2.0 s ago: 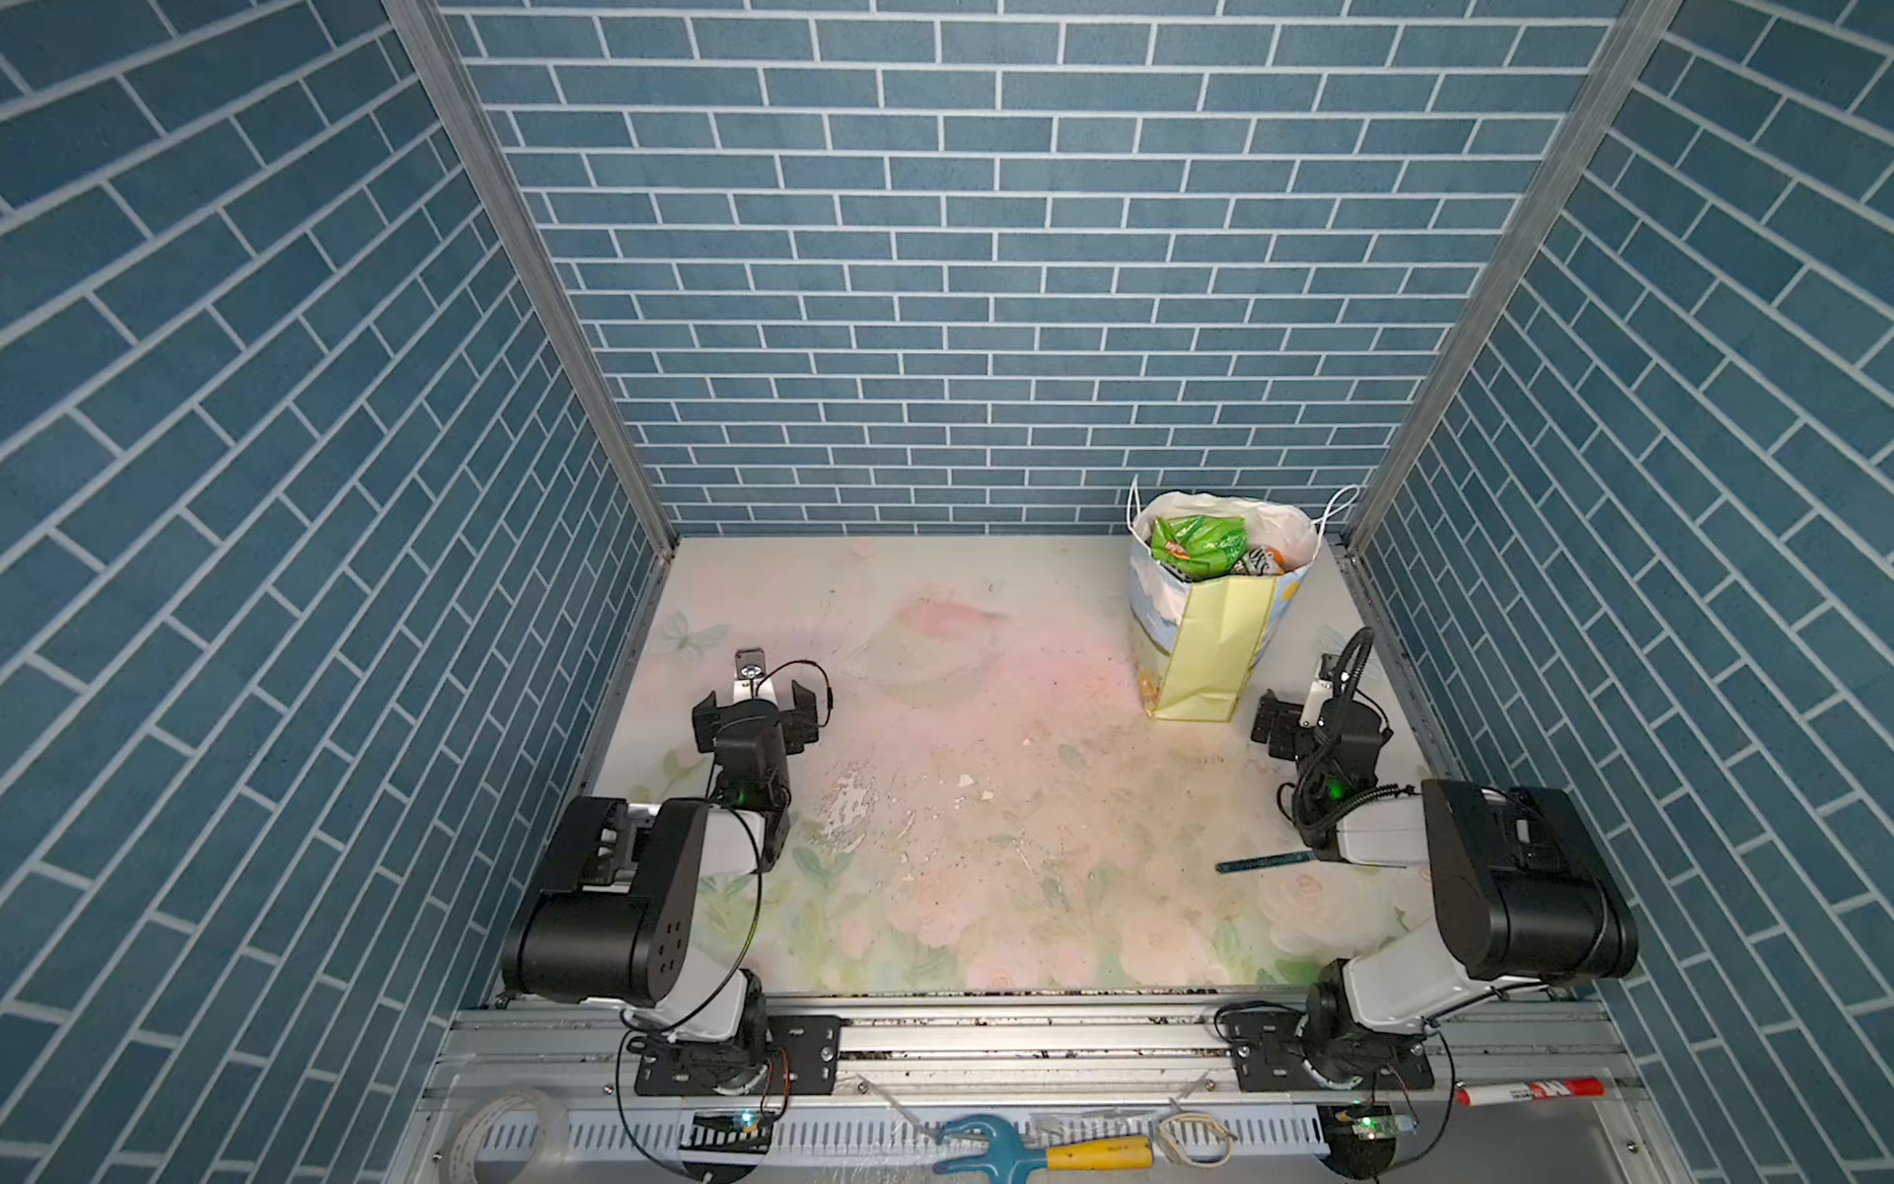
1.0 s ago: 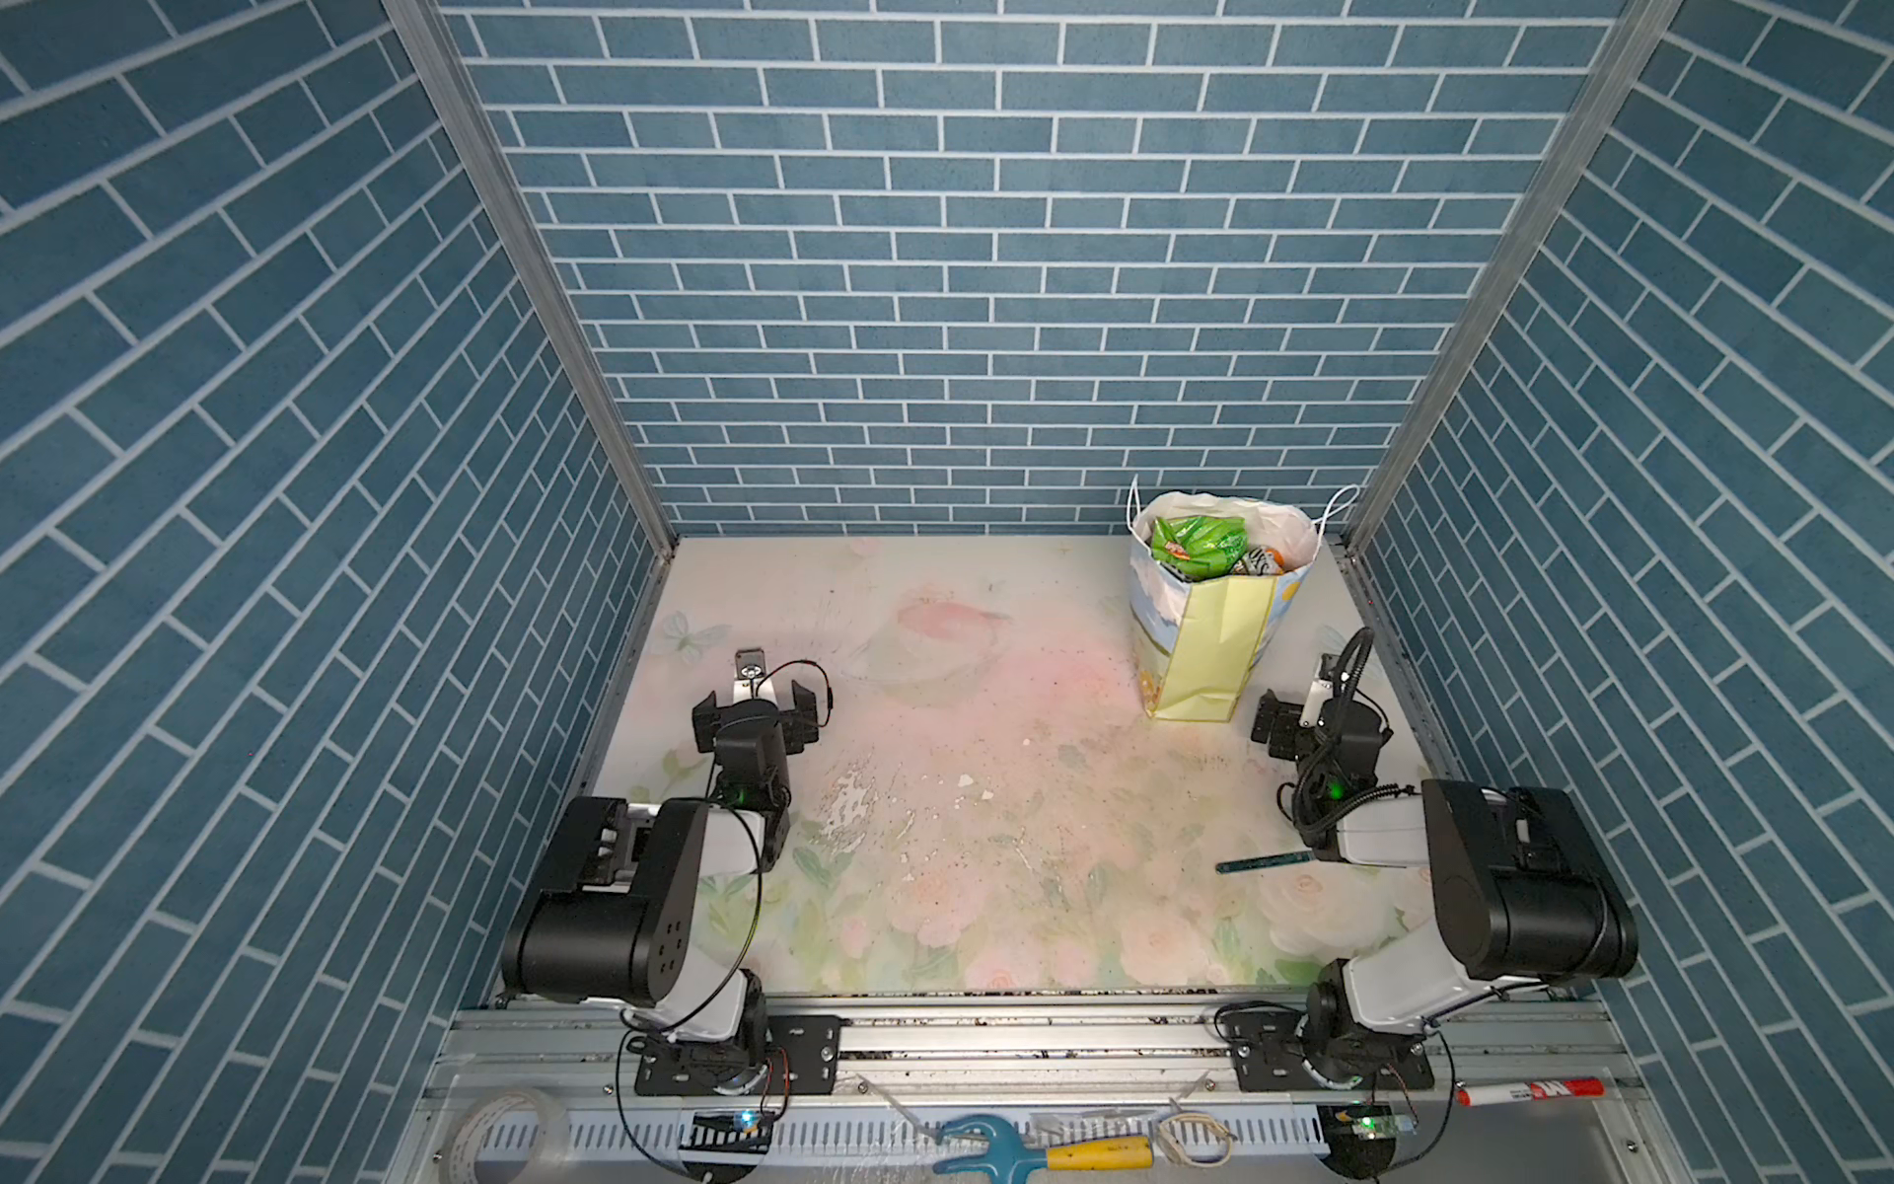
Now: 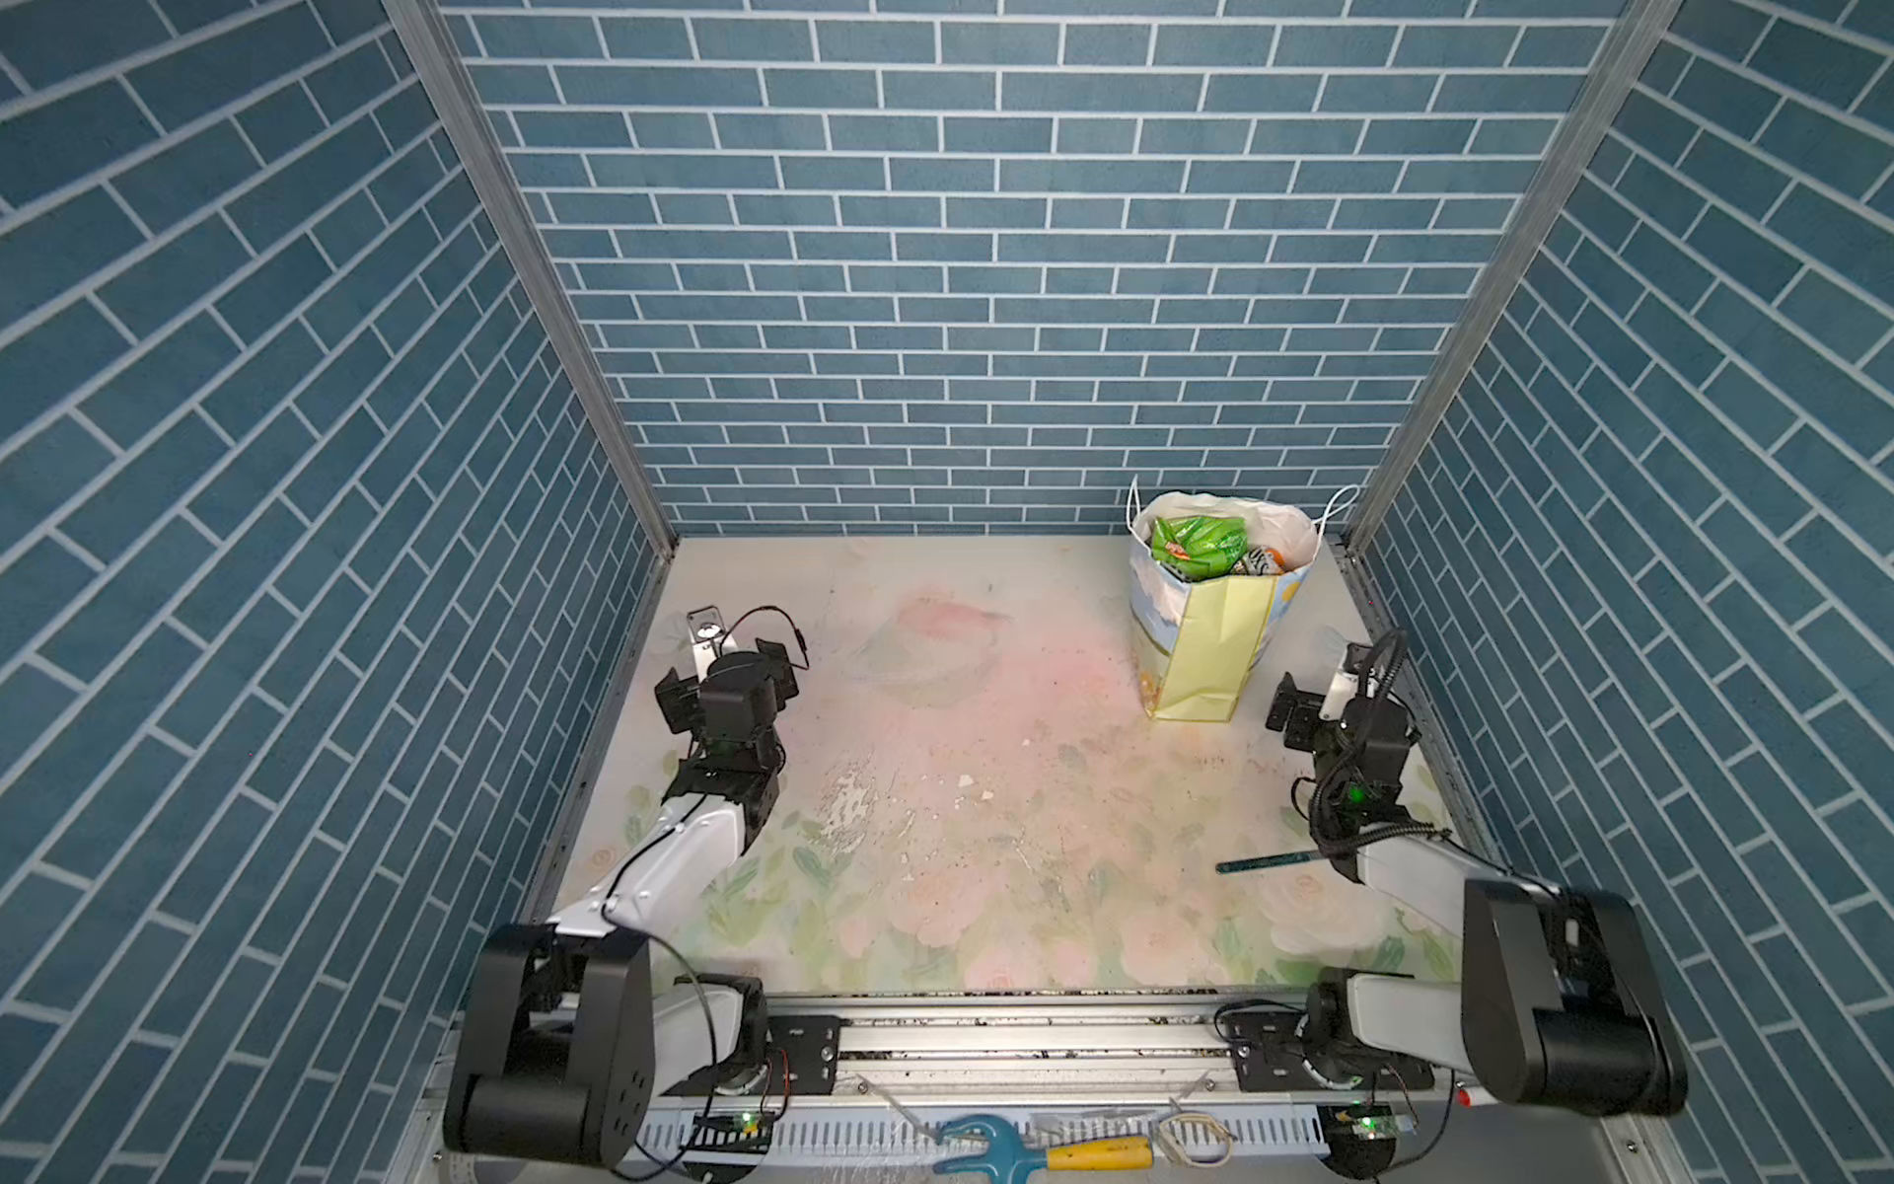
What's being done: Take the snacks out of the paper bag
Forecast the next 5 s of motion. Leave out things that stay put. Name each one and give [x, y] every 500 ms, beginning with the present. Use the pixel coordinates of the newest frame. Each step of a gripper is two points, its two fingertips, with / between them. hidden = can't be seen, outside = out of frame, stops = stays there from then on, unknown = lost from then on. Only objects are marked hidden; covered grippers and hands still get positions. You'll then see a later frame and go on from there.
paper bag: [1213, 604] [1213, 604] [1213, 604] [1213, 604] [1213, 604] [1216, 604] [1216, 601] [1252, 596] [1213, 607] [1183, 629] [1178, 633]
orange Fox's candy packet: [1275, 562] [1275, 562] [1275, 562] [1275, 562] [1275, 562] [1275, 562] [1271, 557] [1286, 554] [1219, 570] [1171, 596] [1163, 601]
green chip bag: [1199, 554] [1199, 554] [1199, 554] [1199, 554] [1199, 554] [1199, 554] [1194, 551] [1216, 562] [1161, 580] [1124, 607] [1119, 613]
purple Fox's candy packet: hidden hidden hidden hidden hidden hidden hidden [1222, 613] [1151, 629] [1117, 659] [1113, 666]
robot's left gripper: [681, 673]/[760, 648] [742, 669]/[821, 648] [787, 666]/[867, 653] [791, 664]/[870, 652] [792, 666]/[872, 654] [795, 669]/[875, 657] [794, 671]/[874, 659] [798, 674]/[877, 662] [820, 678]/[897, 667] [855, 665]/[927, 656] [932, 651]/[995, 644]
robot's right gripper: [1286, 678]/[1364, 694] [1309, 627]/[1373, 653] [1291, 578]/[1340, 607] [1278, 546]/[1320, 572] [1288, 556]/[1316, 572] [1299, 556]/[1301, 557] [1299, 544]/[1300, 545] [1325, 518]/[1327, 518] [1245, 540]/[1248, 540] [1184, 576]/[1186, 576] [1178, 579]/[1179, 579]

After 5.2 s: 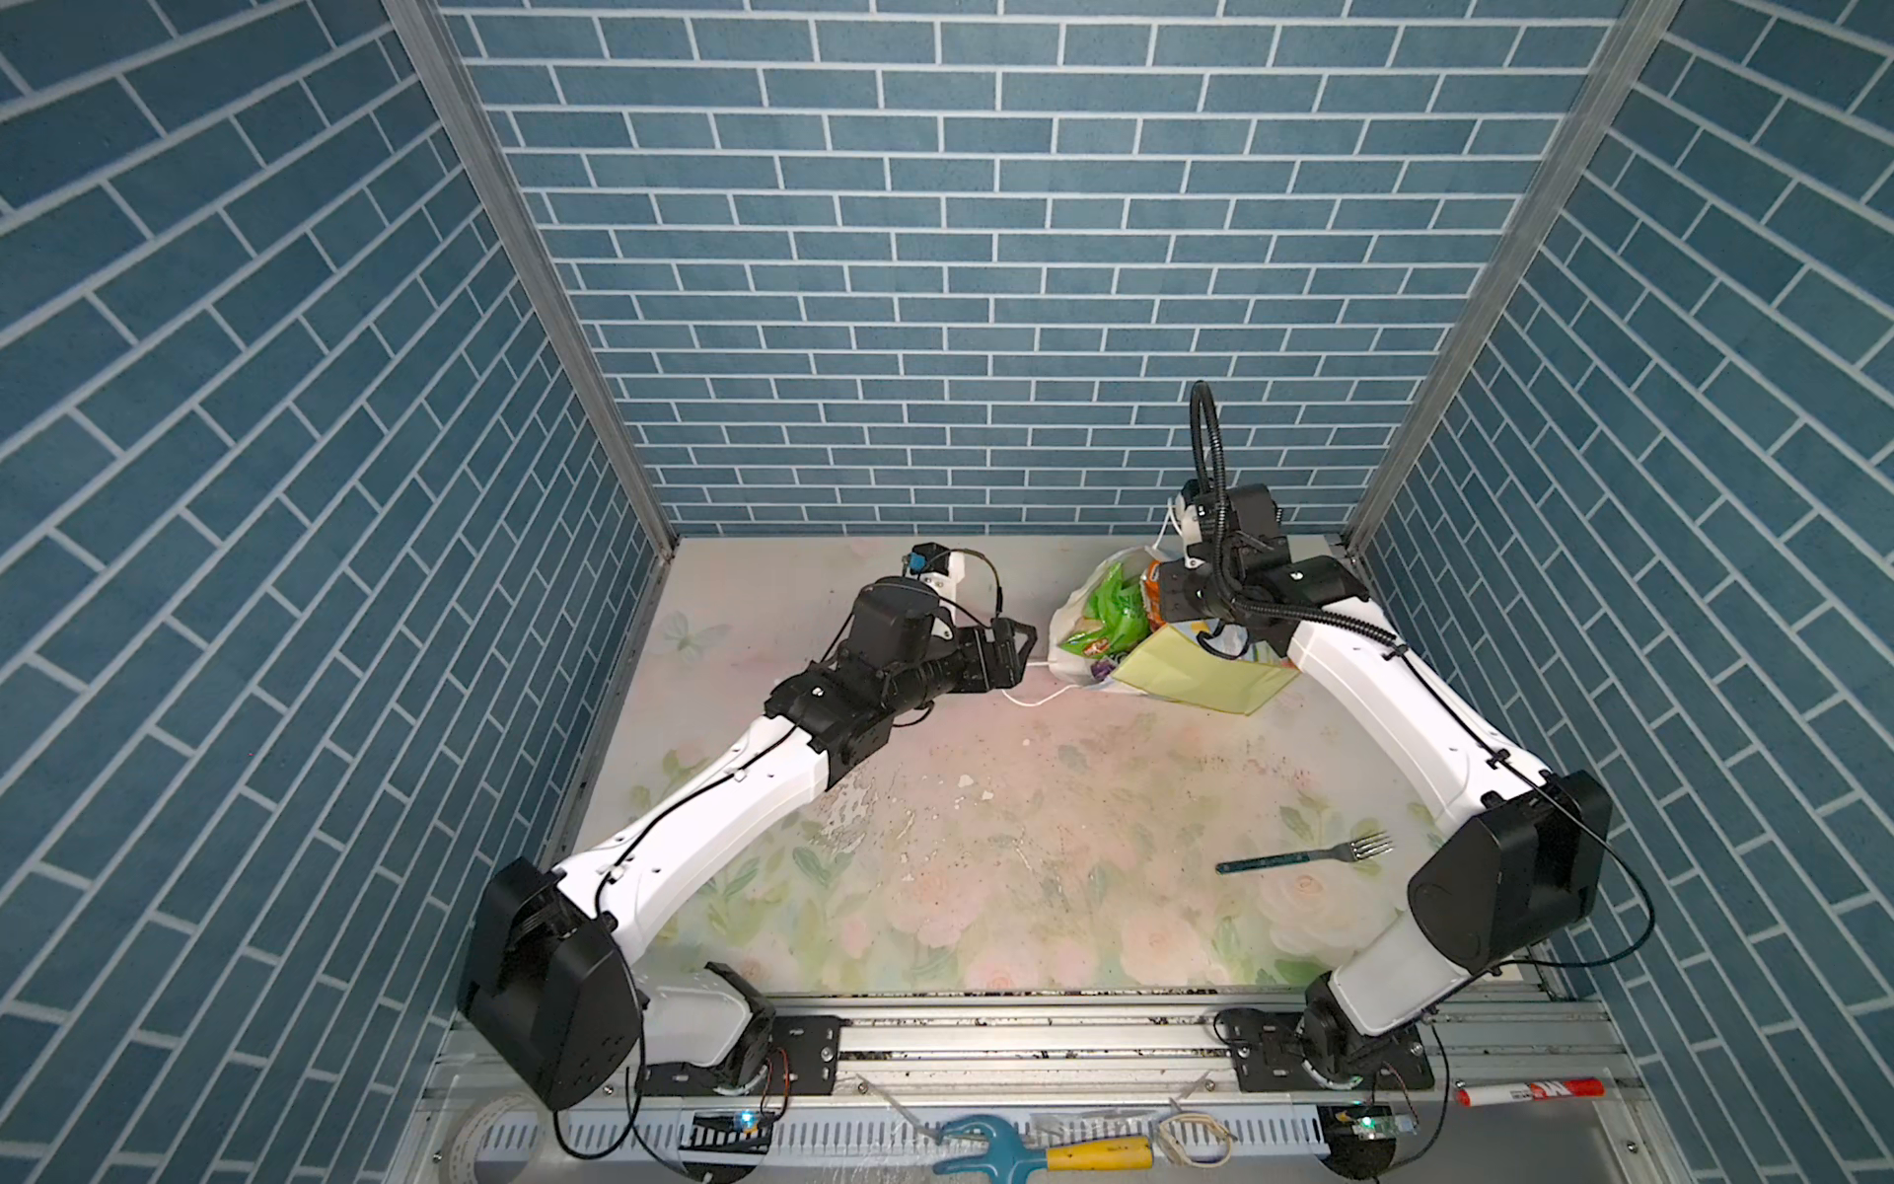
orange Fox's candy packet: [1163, 601] [1154, 607] [1150, 609] [1147, 610] [1145, 611] [1145, 613] [1145, 613] [1143, 614] [1136, 614] stops
robot's left gripper: [971, 639]/[1033, 635] [1060, 626]/[1109, 622] [1095, 636]/[1131, 628] [1114, 633]/[1138, 623] [1122, 625]/[1144, 614] [1131, 627]/[1143, 621] [1137, 627]/[1138, 626] [1132, 629]/[1133, 628] [1121, 613]/[1122, 612] [1115, 606]/[1116, 606] [1111, 599]/[1112, 599]

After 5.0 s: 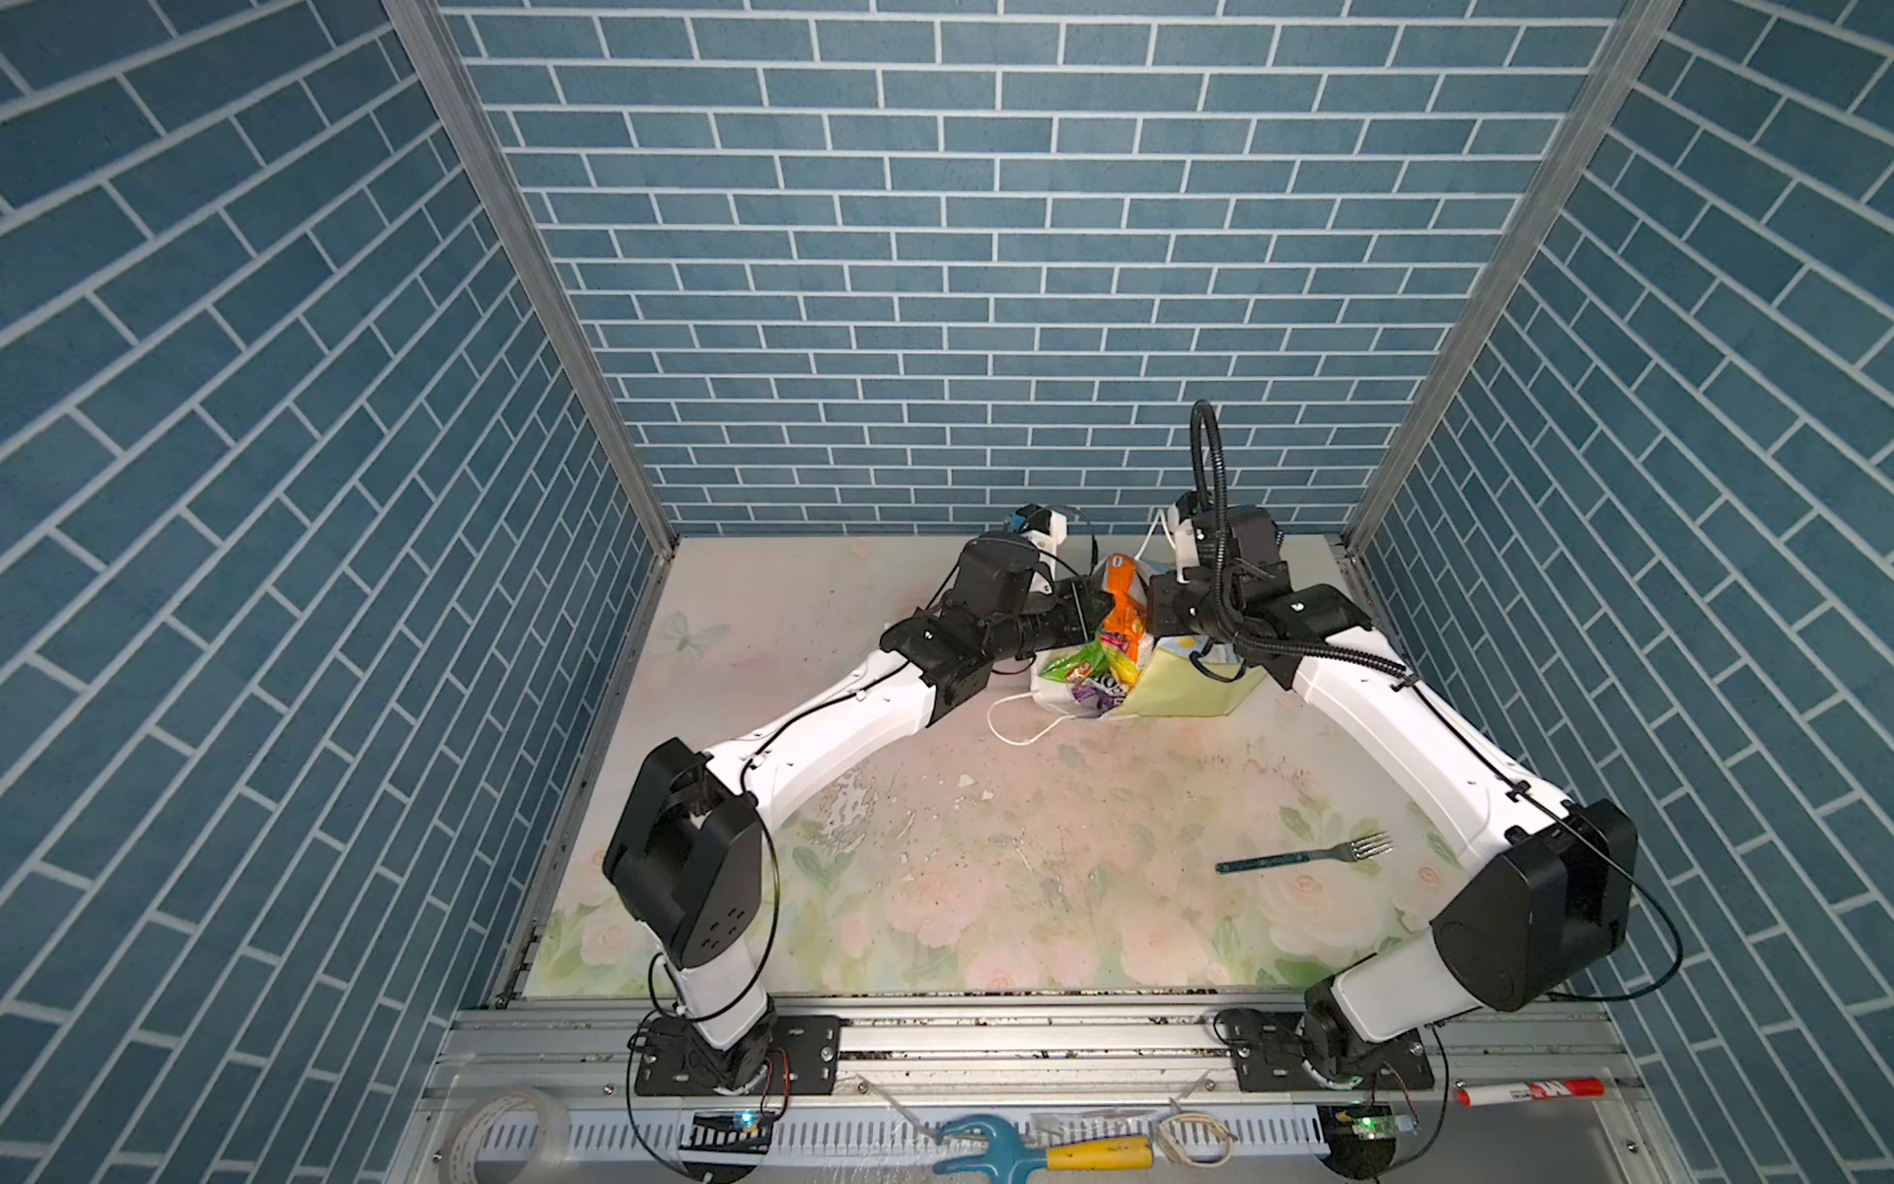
orange Fox's candy packet: [1125, 616] [1099, 609] [1031, 593] [924, 629] [824, 702] [786, 708] [784, 693] hidden [772, 687] stops
robot's left gripper: [1111, 599]/[1112, 599] [1093, 584]/[1094, 583] [1024, 554]/[1025, 553] [900, 587]/[901, 586] [806, 662]/[807, 661] [782, 662]/[811, 647] [777, 616]/[838, 585] [834, 672]/[901, 657] [891, 686]/[955, 678] [940, 696]/[1001, 697] [987, 689]/[1039, 691]
robot's right gripper: [1156, 593]/[1158, 593] [1157, 592]/[1159, 592] [1158, 595]/[1160, 595] [1160, 595]/[1162, 595] [1163, 595]/[1165, 595] [1165, 596]/[1168, 596] [1166, 600]/[1168, 600] [1161, 608]/[1163, 608] [1162, 612]/[1164, 612] [1148, 630]/[1149, 630] [1140, 633]/[1142, 633]

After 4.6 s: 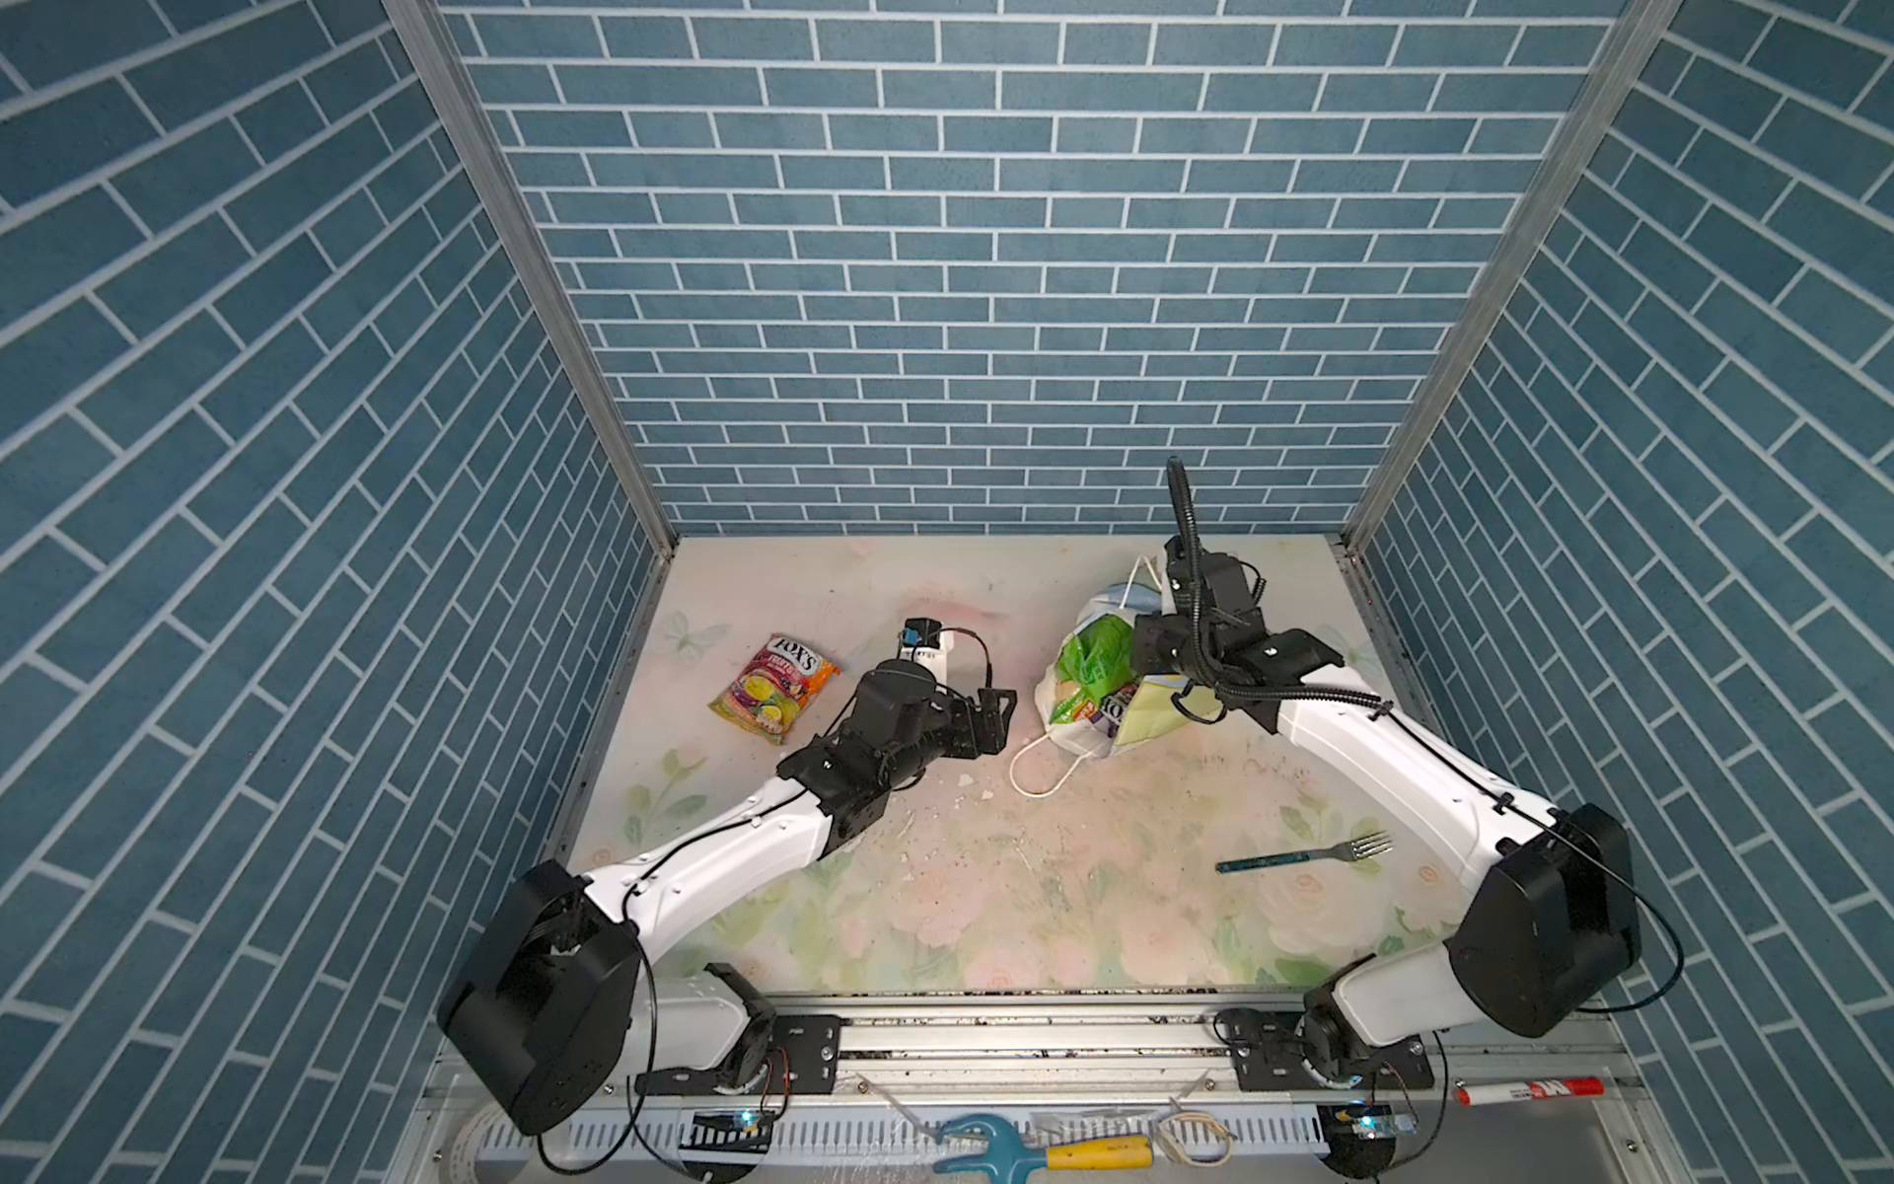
robot's left gripper: [955, 696]/[1015, 698] [1008, 688]/[1055, 690] [1043, 684]/[1084, 685] [1049, 675]/[1092, 674] [1045, 679]/[1091, 677] [1039, 671]/[1090, 671] [1039, 672]/[1079, 673] [1058, 670]/[1062, 670] [1057, 670]/[1058, 670] [1051, 668]/[1053, 668] [1042, 667]/[1043, 667]

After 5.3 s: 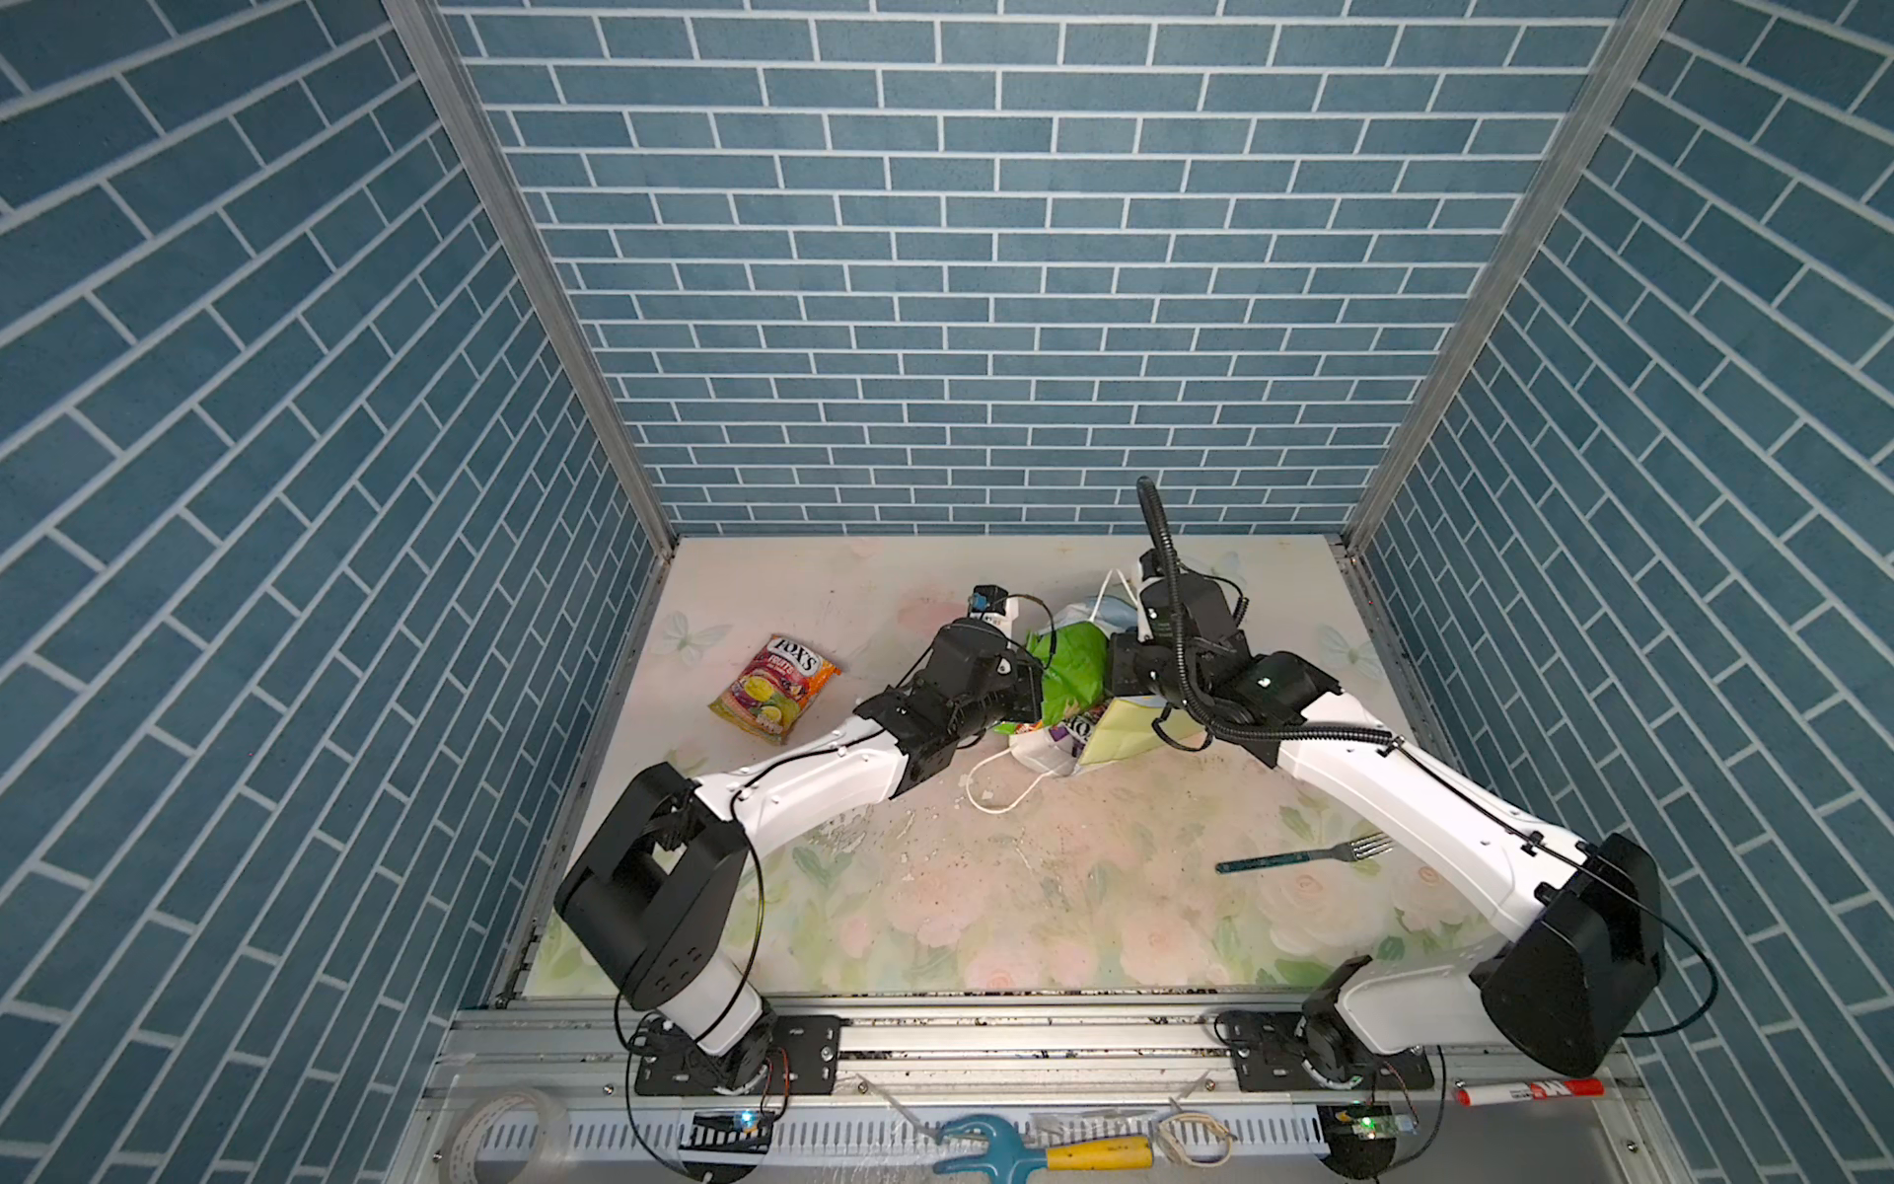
green chip bag: [1060, 675] [1054, 672] [1045, 669] [1011, 673] [978, 675] [913, 664] [823, 647] [815, 647] [836, 654] stops
robot's left gripper: [1039, 667]/[1040, 667] [1028, 662]/[1030, 662] [1013, 659]/[1014, 659] [970, 661]/[971, 661] [941, 664]/[943, 664] [891, 648]/[893, 648] [793, 642]/[794, 642] [786, 631]/[788, 630] [768, 632]/[814, 614] [763, 639]/[836, 611] [842, 712]/[912, 698]

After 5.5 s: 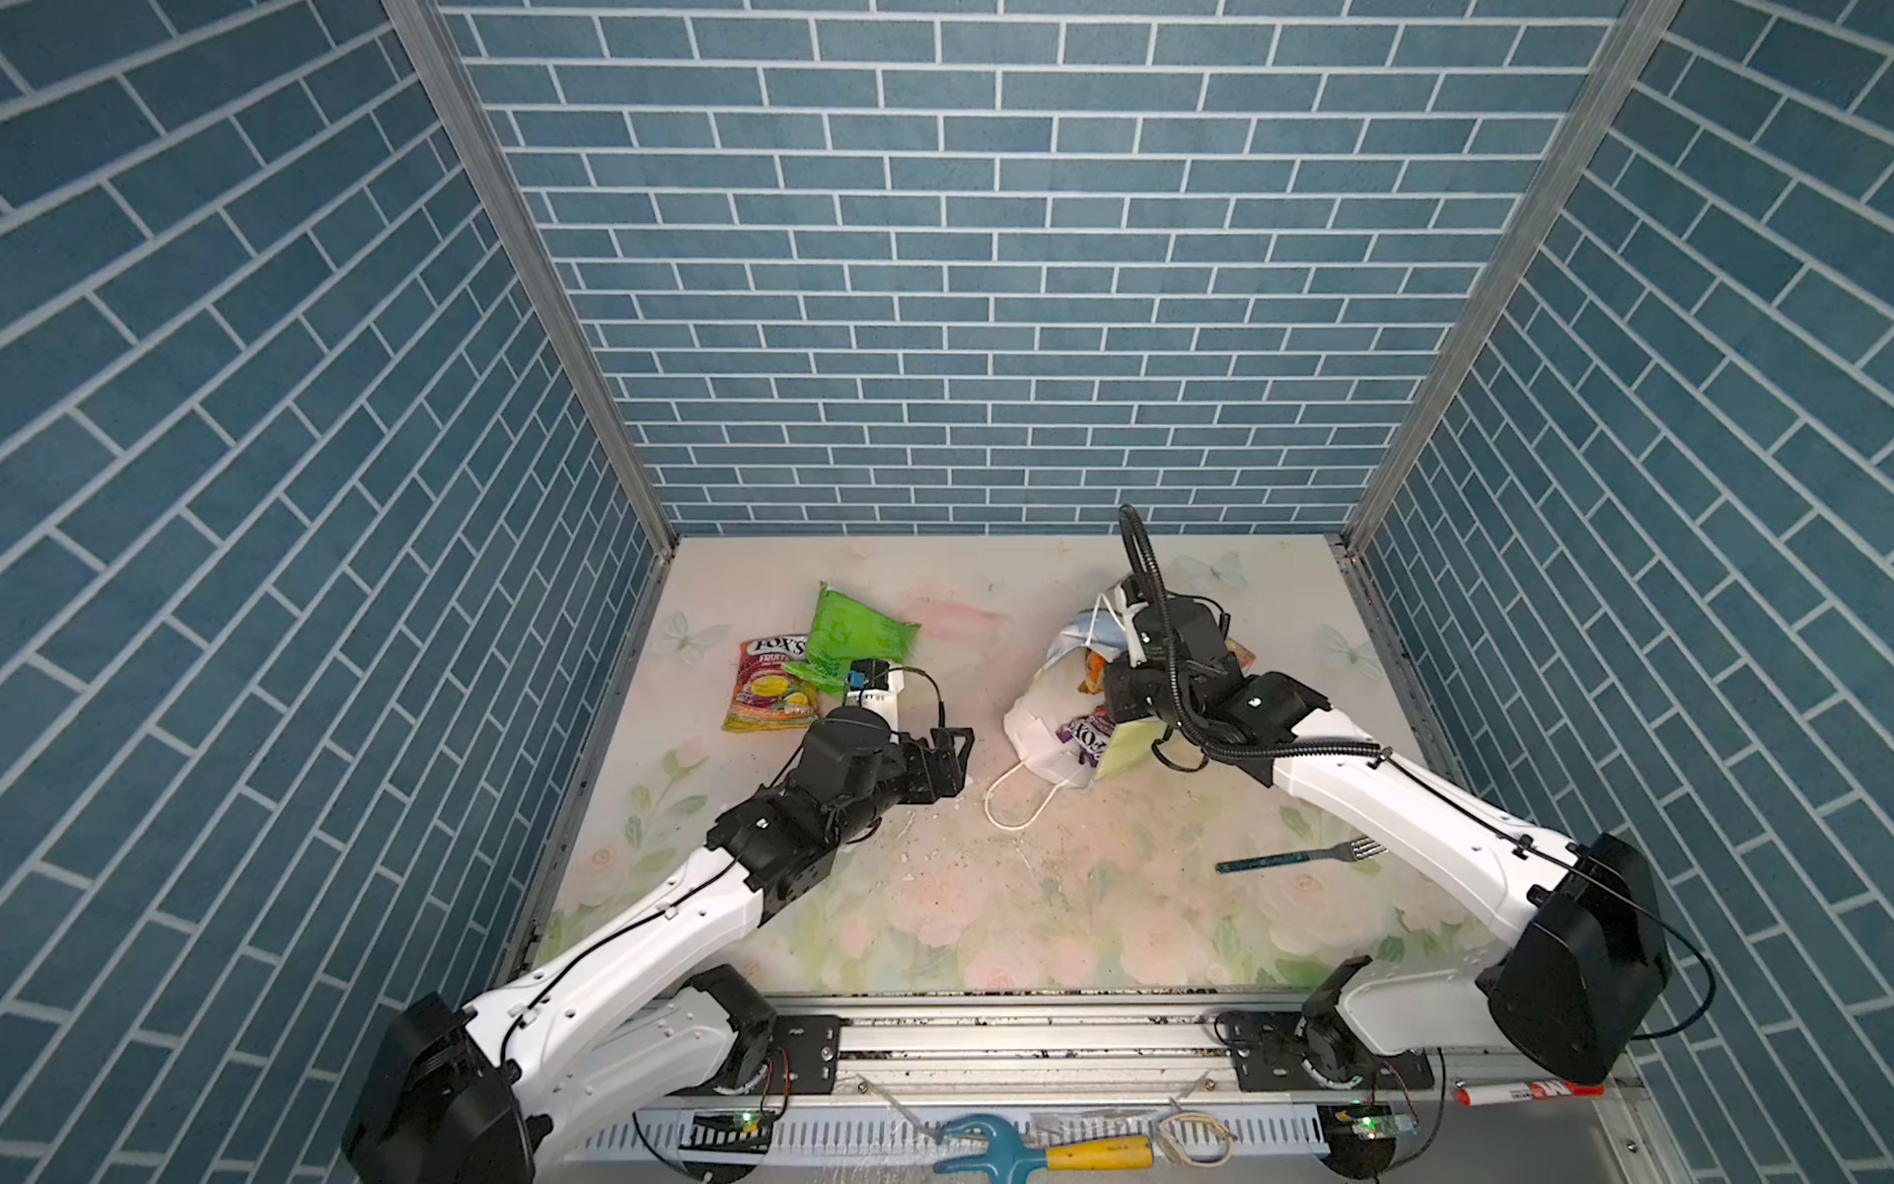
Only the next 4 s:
robot's left gripper: [913, 739]/[972, 737] [959, 747]/[1005, 749] [984, 726]/[1026, 728] [1027, 734]/[1065, 738] [1050, 736]/[1088, 739] [1053, 734]/[1094, 736] [1048, 741]/[1090, 742] stops

